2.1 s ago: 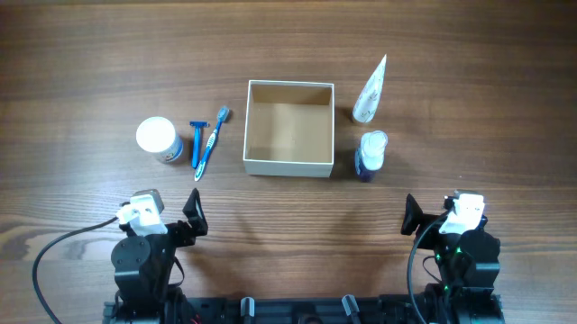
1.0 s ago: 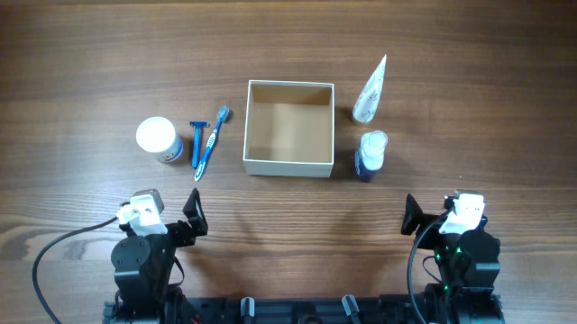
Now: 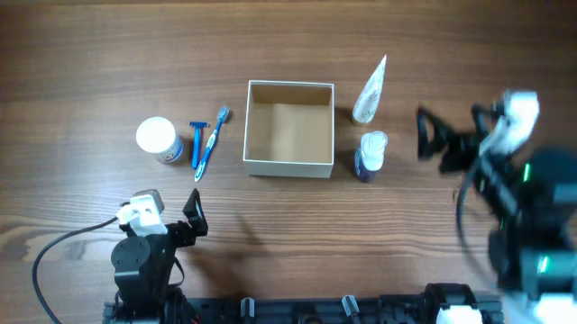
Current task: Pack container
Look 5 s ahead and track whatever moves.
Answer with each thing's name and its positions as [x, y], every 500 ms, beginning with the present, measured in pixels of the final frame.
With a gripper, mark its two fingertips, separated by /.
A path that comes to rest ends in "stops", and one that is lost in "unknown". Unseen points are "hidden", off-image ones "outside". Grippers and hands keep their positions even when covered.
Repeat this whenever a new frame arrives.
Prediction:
white tube: [370, 93] [370, 93] [370, 93] [369, 92] [363, 87] [332, 70] [326, 81] [320, 91] stops
robot's right gripper: [420, 107]/[471, 105] [387, 59]/[432, 69] [367, 64]/[412, 81] [372, 76]/[395, 85] [381, 76]/[382, 77] [337, 74]/[339, 74] [322, 84]/[324, 84] [303, 71]/[341, 70] [367, 111]/[414, 119] [355, 147]/[394, 152] [367, 148]/[383, 150]

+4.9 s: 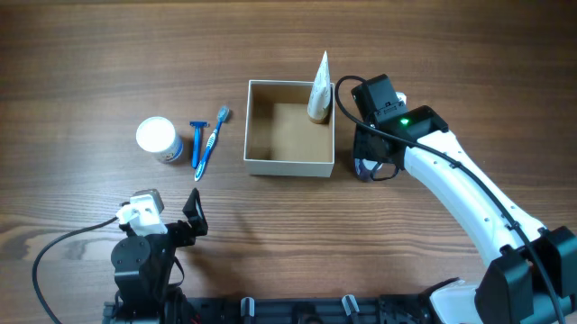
dark blue bottle with clear cap: [371, 156] [373, 139] [313, 131] [316, 131] stops
round white jar: [160, 140] [160, 140] [160, 140] [160, 140] [160, 140] [160, 140] [160, 140] [160, 140] [158, 132] [157, 125] [170, 120]
robot's left gripper: [150, 198]/[195, 192] [150, 198]/[195, 192] [150, 198]/[195, 192] [150, 198]/[195, 192] [150, 198]/[195, 192] [150, 198]/[195, 192] [141, 176]/[188, 172] [121, 130]/[168, 109] [133, 137]/[176, 119] [141, 144]/[174, 132] [147, 97]/[183, 85]
robot's right gripper: [364, 148]/[386, 150] [379, 128]/[398, 131] [316, 116]/[334, 116] [317, 115]/[334, 117] [313, 114]/[347, 119] [436, 76]/[477, 108] [441, 80]/[478, 114] stops

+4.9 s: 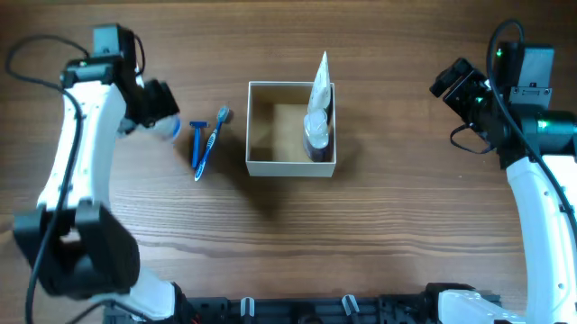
round white jar: [156, 120] [227, 120] [281, 120] [274, 119] stops
blue razor: [197, 143] [197, 143] [197, 143] [197, 143] [197, 143] [192, 147] [188, 137] [208, 131] [229, 129] [237, 129] [237, 129]
blue and white toothbrush: [212, 143] hidden hidden [212, 143] [212, 143] [212, 143] [212, 143] [212, 143] [212, 143] [209, 135] [205, 122]
robot's left gripper: [137, 120]/[172, 107] [249, 87]/[290, 92] [264, 109]/[302, 116] [193, 93]/[243, 91] [161, 142]/[195, 136] [180, 142]/[200, 139] [186, 138]/[190, 137] [248, 99]/[257, 101] [181, 103]/[216, 101] [200, 137]/[216, 139] [203, 129]/[204, 129]

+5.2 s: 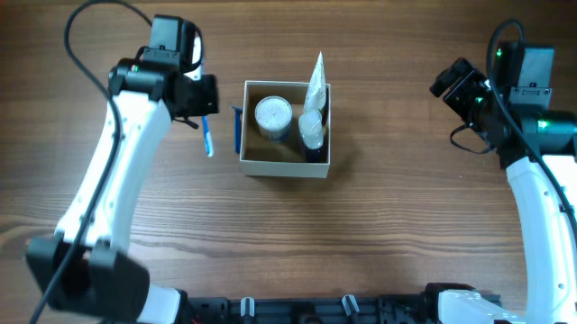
dark blue bottle with clear cap: [311, 136] [311, 136] [311, 136] [311, 136] [323, 134] stops
round white jar: [274, 119] [274, 119] [274, 119] [274, 119] [285, 120] stops
blue razor: [237, 129] [237, 129] [237, 129] [237, 129] [238, 129] [237, 130] [232, 131] [250, 106] [265, 134] stops
blue and white toothbrush: [204, 118] [254, 113] [253, 125] [253, 126] [265, 130] stops
white cardboard box: [286, 129] [286, 129] [286, 129] [286, 129] [300, 130] stops
robot's left gripper: [201, 102]/[203, 102] [257, 91]/[258, 91] [246, 98]/[262, 102] [188, 105]/[212, 102] [233, 130]/[255, 128] [227, 131]/[246, 130] [231, 131]/[232, 131] [259, 103]/[259, 103] [261, 121]/[271, 121] [173, 103]/[210, 92] [113, 117]/[160, 93]

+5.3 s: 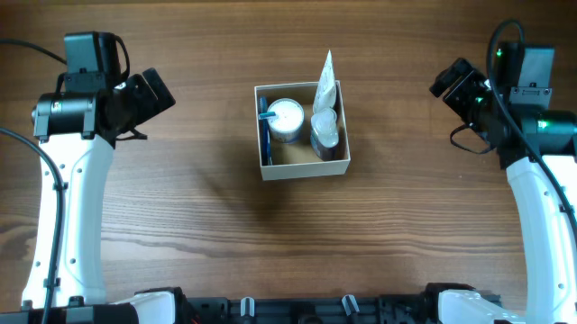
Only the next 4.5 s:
robot's left gripper: [113, 117]/[160, 93] [113, 117]/[160, 93] [113, 117]/[160, 93] [113, 117]/[160, 93] [113, 117]/[160, 93] [113, 117]/[160, 93] [98, 139]/[151, 115] [138, 205]/[181, 188] [150, 205]/[190, 192] [150, 205]/[190, 191]
robot's right gripper: [440, 81]/[477, 114] [442, 87]/[480, 120] [451, 141]/[500, 158] [432, 179]/[476, 192] [425, 181]/[467, 195] stops

